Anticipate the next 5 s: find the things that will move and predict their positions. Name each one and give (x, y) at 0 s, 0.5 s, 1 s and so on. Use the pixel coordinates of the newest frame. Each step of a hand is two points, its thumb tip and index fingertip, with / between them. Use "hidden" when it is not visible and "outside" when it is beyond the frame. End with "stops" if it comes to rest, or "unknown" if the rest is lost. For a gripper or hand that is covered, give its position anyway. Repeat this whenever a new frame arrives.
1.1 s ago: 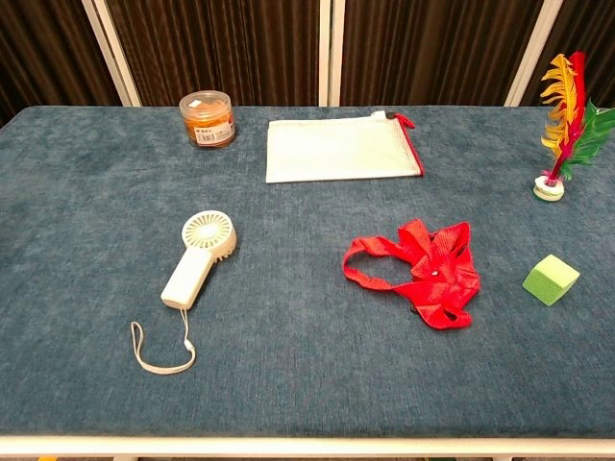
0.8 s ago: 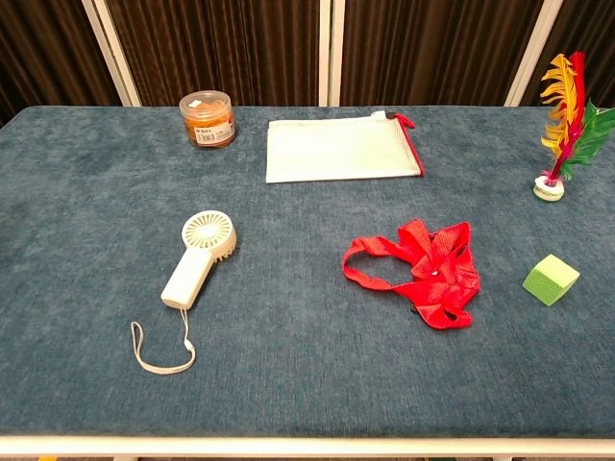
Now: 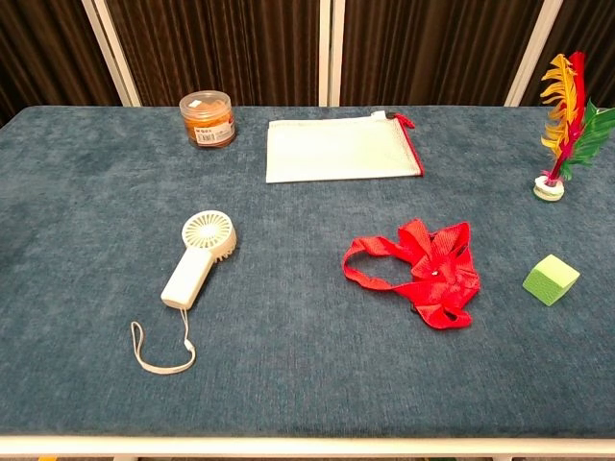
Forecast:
five-fingered robot hand: outside outside (37, 293)/(107, 222) (114, 318)/(182, 255) (135, 314)/(197, 257) (135, 305)/(193, 252) (137, 305)/(194, 253) (141, 307)/(197, 254) (137, 300)/(192, 245) (115, 274)/(171, 215) (0, 192)/(14, 127)

